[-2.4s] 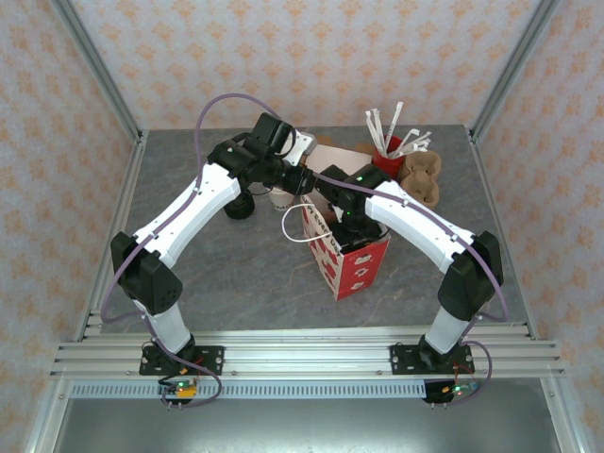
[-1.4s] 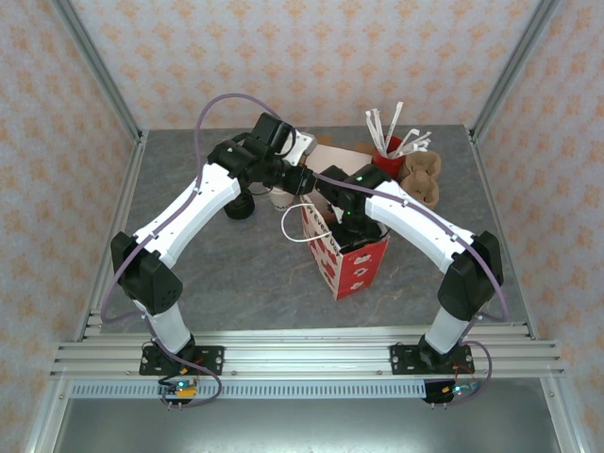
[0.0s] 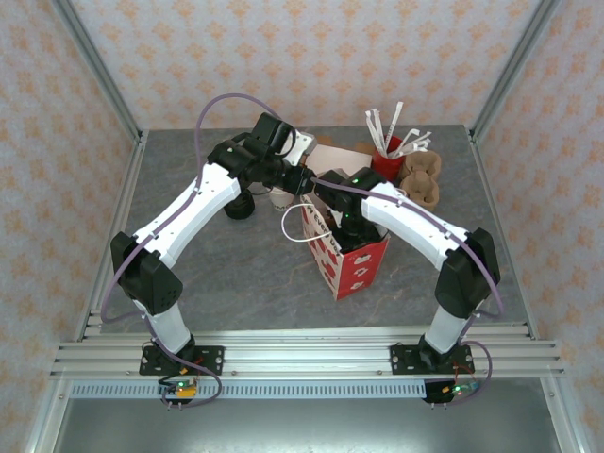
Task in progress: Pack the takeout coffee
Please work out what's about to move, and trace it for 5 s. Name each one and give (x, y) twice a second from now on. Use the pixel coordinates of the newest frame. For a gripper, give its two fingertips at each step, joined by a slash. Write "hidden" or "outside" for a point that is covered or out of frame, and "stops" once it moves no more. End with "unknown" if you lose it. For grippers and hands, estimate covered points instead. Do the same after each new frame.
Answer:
robot's right gripper: (343, 258)/(361, 250) (342, 257)/(361, 250) (342, 257)/(361, 250) (343, 258)/(362, 251) (344, 258)/(362, 251) (344, 259)/(362, 252) (344, 259)/(362, 253) (344, 261)/(362, 255) (341, 260)/(364, 251) (335, 259)/(364, 248) (332, 251)/(363, 240)

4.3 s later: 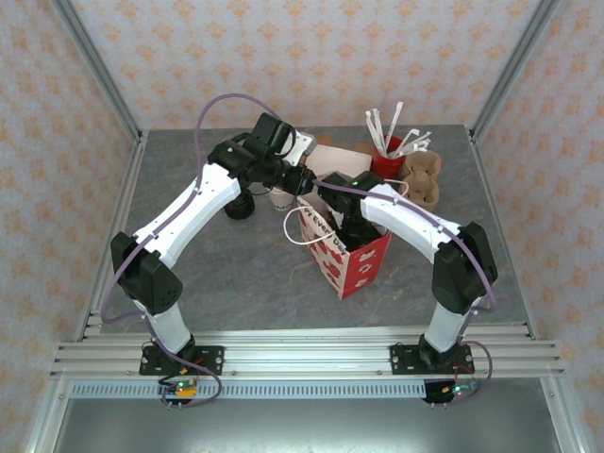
white wrapped straw: (401, 145) (401, 145) (401, 145) (401, 145) (401, 145) (401, 145) (401, 146) (400, 146) (399, 146) (412, 129) (368, 182)
robot's left gripper: (304, 180)/(312, 184) (305, 181)/(312, 183) (305, 181)/(312, 183) (305, 180)/(312, 184) (301, 152)/(323, 159) (289, 146)/(313, 150) (287, 149)/(310, 152) (285, 151)/(308, 154) (285, 153)/(308, 156) (275, 164)/(298, 168) (236, 175)/(262, 177)
robot's right gripper: (337, 260)/(365, 250) (333, 255)/(364, 244) (332, 243)/(364, 233) (332, 220)/(366, 210) (392, 154)/(430, 157) (405, 139)/(425, 145) (402, 126)/(419, 131) (405, 130)/(411, 131) (409, 122)/(411, 123) (435, 96)/(438, 97) (394, 146)/(397, 146)

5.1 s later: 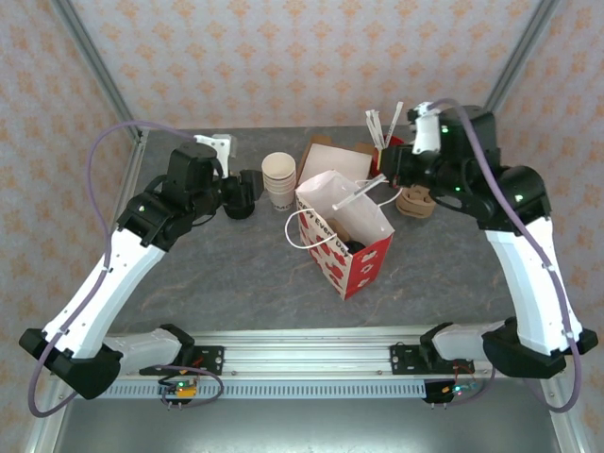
white wrapped straw: (360, 193) (341, 213) hidden hidden hidden hidden hidden hidden hidden hidden hidden
robot's left gripper: (233, 175)/(259, 176) (233, 177)/(259, 177) (234, 177)/(259, 177) (220, 197)/(244, 194) (224, 187)/(247, 181) (236, 169)/(258, 164) (230, 173)/(253, 168) (229, 175)/(251, 171) stops
robot's right gripper: (381, 157)/(384, 156) (340, 179)/(344, 178) (325, 189)/(340, 185) (351, 165)/(381, 159) (367, 144)/(395, 146) (352, 134)/(375, 136) (324, 152)/(340, 152) (317, 169)/(333, 167) (318, 174)/(336, 170) (321, 181)/(338, 176) (325, 178)/(331, 176)

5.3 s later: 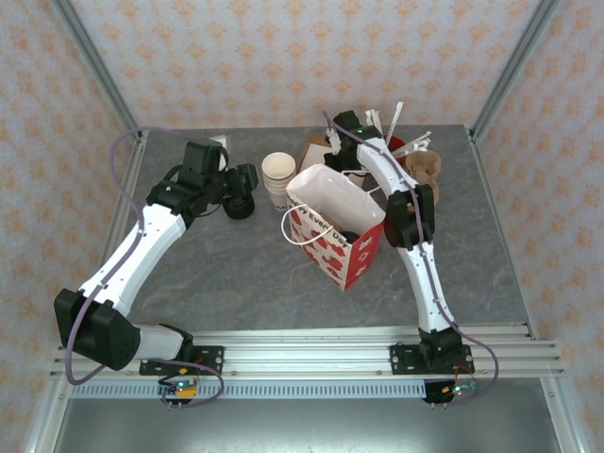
red and white paper bag: (335, 225) (335, 225) (335, 225) (335, 225) (328, 222) (311, 211) stops
robot's left gripper: (229, 178)/(251, 174) (229, 178)/(252, 174) (238, 180)/(260, 177) (282, 175)/(300, 177) (279, 180)/(287, 181) (258, 183)/(267, 184) (253, 177)/(271, 178) (241, 161)/(264, 162) stops
robot's right gripper: (331, 174)/(332, 174) (338, 145)/(338, 145) (346, 116)/(346, 116) (344, 133)/(358, 133) (349, 138)/(367, 138) (346, 147)/(363, 146) (334, 161)/(351, 160) (336, 174)/(351, 171) (337, 180)/(348, 178) (340, 178)/(344, 177) (341, 168)/(344, 168)

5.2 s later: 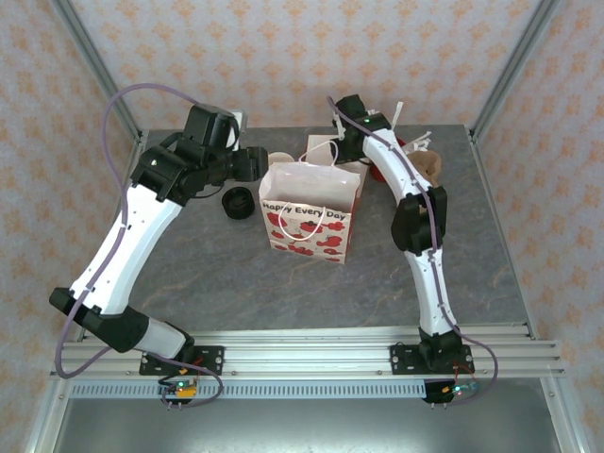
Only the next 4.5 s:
white paper napkin: (334, 159) (326, 129) (327, 103) (358, 97) (347, 115) (310, 151) (301, 165) (303, 170) (305, 173) (307, 174)
robot's left gripper: (237, 159)/(261, 160) (239, 159)/(262, 159) (233, 159)/(257, 160) (232, 160)/(256, 160) (232, 164)/(256, 164) (223, 168)/(248, 168) (220, 168)/(246, 167) (220, 168)/(246, 167) (223, 169)/(250, 169) (244, 160)/(267, 156)
robot's right gripper: (341, 158)/(343, 157) (339, 131)/(339, 131) (344, 106)/(344, 106) (381, 102)/(381, 102) (383, 116)/(383, 116) (324, 153)/(324, 153) (318, 169)/(318, 169) (317, 174)/(325, 170) (325, 169)/(336, 163) (319, 173)/(326, 172)

